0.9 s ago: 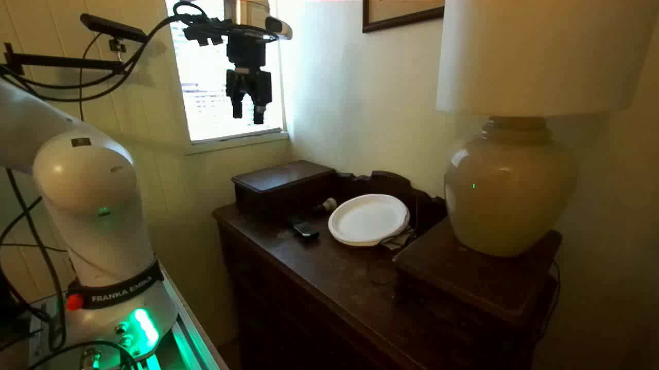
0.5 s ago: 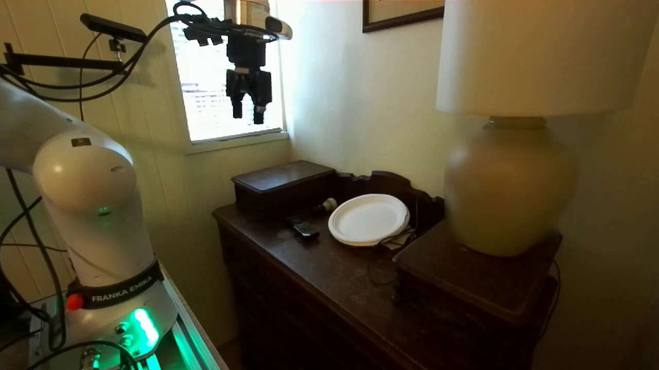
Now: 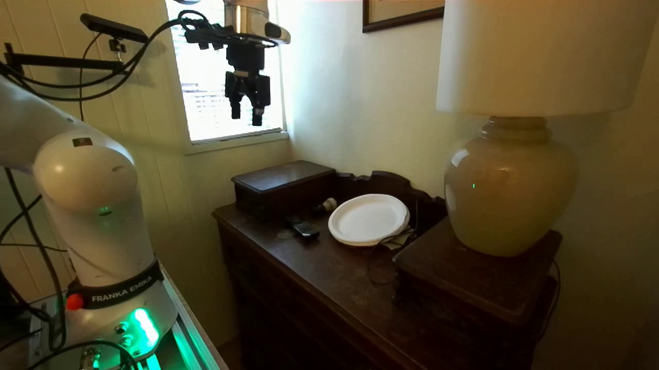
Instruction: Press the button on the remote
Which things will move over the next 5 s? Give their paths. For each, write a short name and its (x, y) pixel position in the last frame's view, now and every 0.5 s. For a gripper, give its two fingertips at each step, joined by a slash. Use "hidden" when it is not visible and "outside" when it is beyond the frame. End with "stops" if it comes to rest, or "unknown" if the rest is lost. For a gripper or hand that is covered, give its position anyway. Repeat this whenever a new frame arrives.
gripper: (258, 126)/(239, 120) (273, 143)/(255, 137) (282, 160)/(264, 154) (286, 175)/(268, 168) (284, 187)/(265, 180) (287, 192)/(268, 185) (292, 202)/(284, 199) (292, 204)/(292, 204) (294, 207)/(293, 206) (293, 210)/(293, 209) (295, 213)/(295, 212)

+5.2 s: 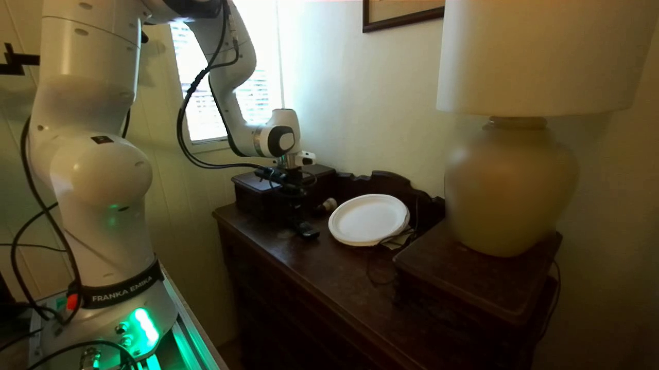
gripper: (296, 213)/(296, 213) (296, 213)/(295, 213) (295, 214)/(294, 213) (295, 215)/(294, 215) (293, 215)/(292, 215) (292, 215)/(291, 214) (295, 215)/(295, 215) (301, 211)/(297, 209) (303, 199)/(290, 194) (299, 190)/(278, 186) (295, 186)/(273, 181)

